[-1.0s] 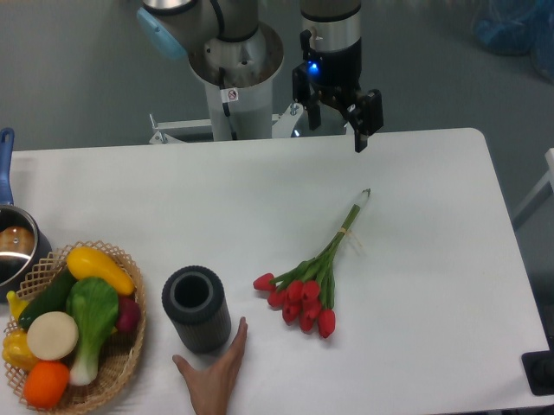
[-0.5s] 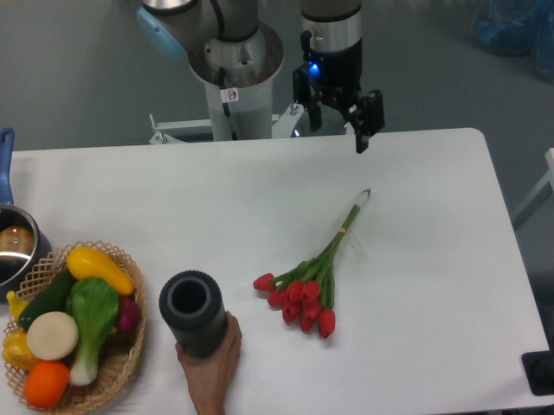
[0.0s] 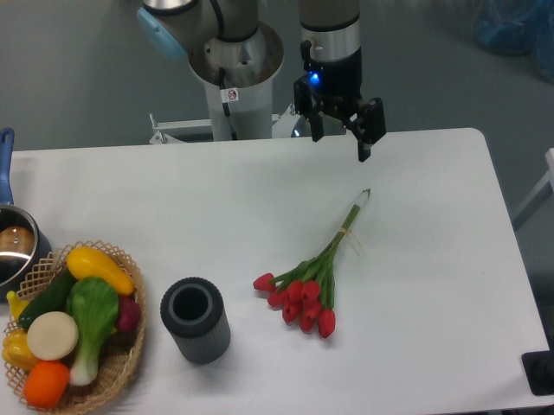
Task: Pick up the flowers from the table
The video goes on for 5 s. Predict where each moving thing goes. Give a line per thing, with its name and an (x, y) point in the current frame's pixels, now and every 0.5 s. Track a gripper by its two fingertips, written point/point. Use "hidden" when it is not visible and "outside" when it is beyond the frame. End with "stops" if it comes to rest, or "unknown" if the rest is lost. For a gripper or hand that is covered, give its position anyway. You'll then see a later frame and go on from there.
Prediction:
gripper: (362, 158)/(320, 140) (364, 178)/(320, 161) (371, 206)/(327, 188) (370, 227)/(329, 206) (369, 236)/(331, 213) (365, 248)/(327, 225) (358, 256)/(321, 232) (355, 255)/(321, 233) (349, 254)/(327, 240) (345, 252)/(333, 244) (351, 254)/(341, 248)

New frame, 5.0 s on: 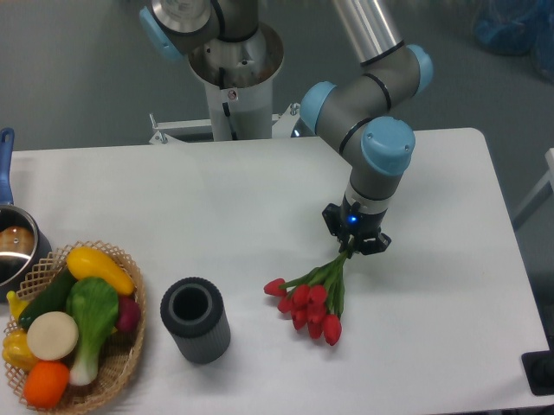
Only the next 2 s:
bunch of red tulips: (320, 284) (327, 288) (319, 288) (310, 289) (305, 290)
gripper: (351, 254)/(341, 248) (361, 256)/(353, 252) (349, 252)/(340, 248) (336, 255)/(326, 251) (333, 255)/(323, 251)

